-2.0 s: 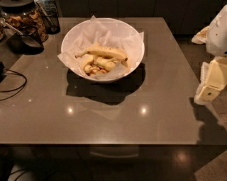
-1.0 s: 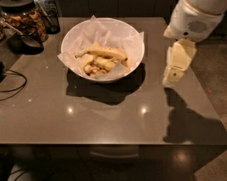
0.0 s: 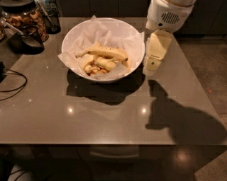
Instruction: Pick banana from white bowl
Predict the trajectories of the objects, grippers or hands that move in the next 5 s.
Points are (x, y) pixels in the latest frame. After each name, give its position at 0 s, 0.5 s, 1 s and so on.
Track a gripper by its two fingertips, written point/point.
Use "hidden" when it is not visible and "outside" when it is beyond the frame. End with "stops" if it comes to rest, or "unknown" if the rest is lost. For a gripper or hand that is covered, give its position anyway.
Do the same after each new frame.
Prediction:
cream robot gripper: (148, 74)/(148, 54) (133, 61)/(133, 44) (121, 52)/(122, 37) (118, 51)/(120, 38) (116, 52)/(117, 40) (114, 55)/(115, 43) (112, 57)/(113, 45) (111, 56)/(112, 46) (111, 54)/(111, 47) stops

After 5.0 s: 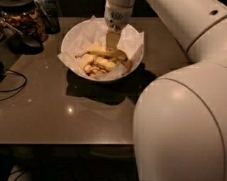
spotted yellow banana: (104, 53) (104, 53) (104, 52) (105, 52) (106, 52) (106, 52) (106, 52) (106, 50) (106, 49) (106, 47) (104, 46)
cream robot gripper: (110, 54)/(111, 46) (110, 57)/(111, 49) (110, 58)/(111, 50) (110, 58)/(111, 51) (110, 58)/(111, 51) (110, 58)/(111, 51) (110, 58)/(111, 51) (111, 57)/(112, 50) (112, 55)/(113, 48) (112, 53)/(113, 46) (110, 52)/(112, 45)

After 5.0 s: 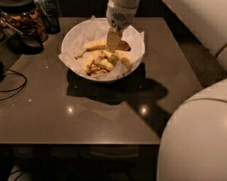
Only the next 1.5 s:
spotted yellow banana: (104, 46) (105, 45) (107, 49) (109, 56)
cream robot gripper: (110, 52)/(112, 45) (112, 52)/(114, 45) (114, 57)/(116, 49) (117, 64)/(118, 54)

